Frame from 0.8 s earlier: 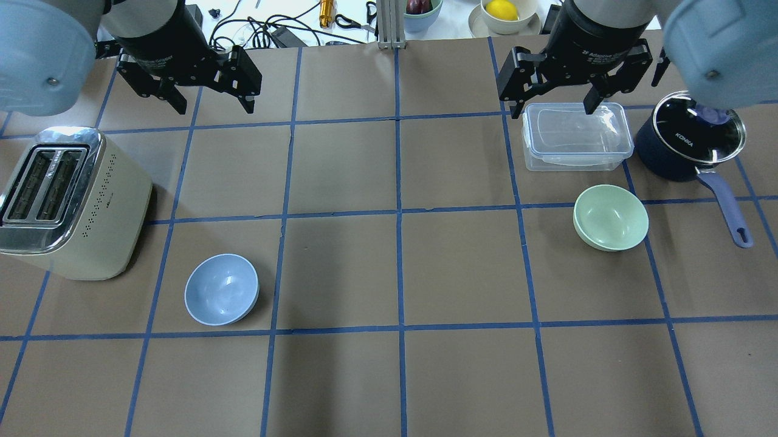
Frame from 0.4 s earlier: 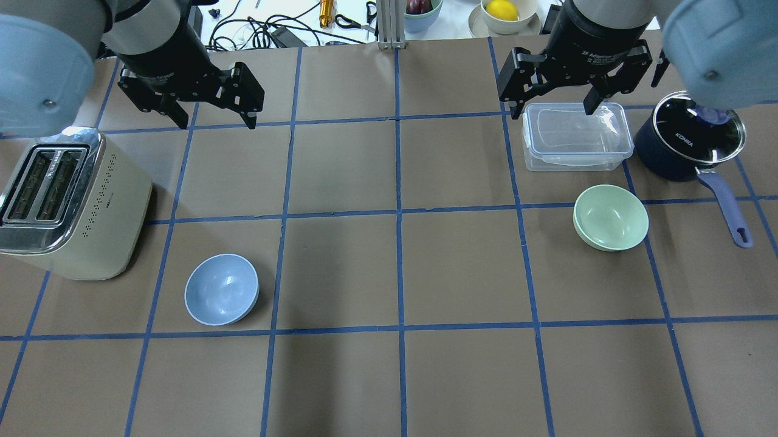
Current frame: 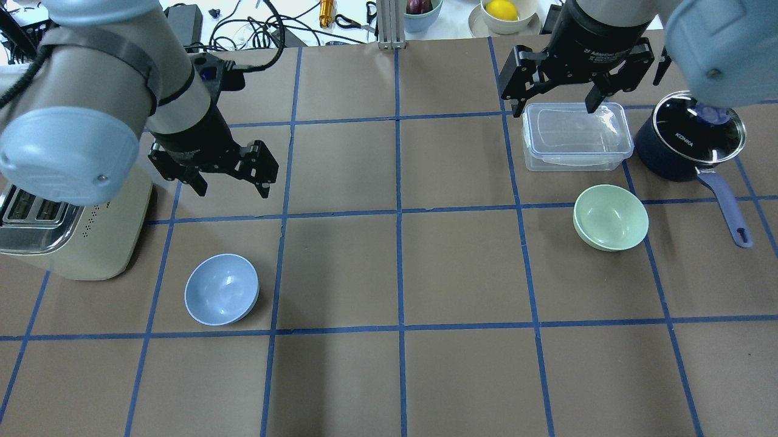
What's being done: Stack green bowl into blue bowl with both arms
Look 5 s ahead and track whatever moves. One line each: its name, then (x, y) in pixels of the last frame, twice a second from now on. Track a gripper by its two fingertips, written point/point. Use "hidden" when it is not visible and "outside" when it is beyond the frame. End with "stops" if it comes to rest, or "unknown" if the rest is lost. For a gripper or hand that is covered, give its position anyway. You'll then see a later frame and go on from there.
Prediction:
blue bowl: (221, 290) (221, 290) (221, 290) (221, 290) (244, 270) (318, 248) (365, 244) (387, 238) stops
green bowl: (610, 217) (610, 217) (610, 217) (610, 217) (610, 217) (610, 217) (610, 217) (610, 217) (610, 217) (609, 217) (575, 186)
robot's left gripper: (207, 190)/(264, 192) (228, 256)/(279, 257) (239, 288)/(284, 288) (247, 297)/(269, 297) (275, 270)/(278, 270) (349, 243)/(352, 243) (409, 229)/(411, 228) (415, 231)/(418, 230) (375, 188)/(408, 182) (252, 153)/(304, 151) (186, 154)/(248, 153)
robot's right gripper: (517, 111)/(585, 108) (518, 111)/(585, 108) (517, 114)/(585, 110) (518, 114)/(585, 111) (527, 121)/(593, 113) (602, 126)/(665, 121) (630, 166)/(683, 162) (629, 203)/(676, 200) (619, 224)/(656, 221) (631, 223)/(639, 222) (611, 191)/(614, 191)

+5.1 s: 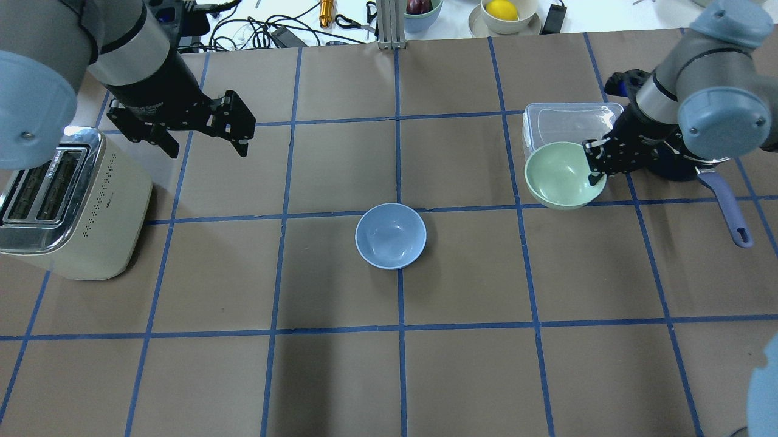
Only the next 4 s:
green bowl: (564, 176) (453, 181) (383, 219) (388, 230) stops
robot's left gripper: (180, 152)/(243, 151) (168, 143)/(232, 141) stops
robot's right gripper: (591, 182)/(594, 182) (475, 190)/(478, 191) (416, 225)/(419, 225) (419, 234)/(422, 234) (404, 216)/(439, 219) (440, 159)/(491, 164) (546, 109)/(610, 104) (575, 112)/(643, 106) (572, 119)/(641, 114)

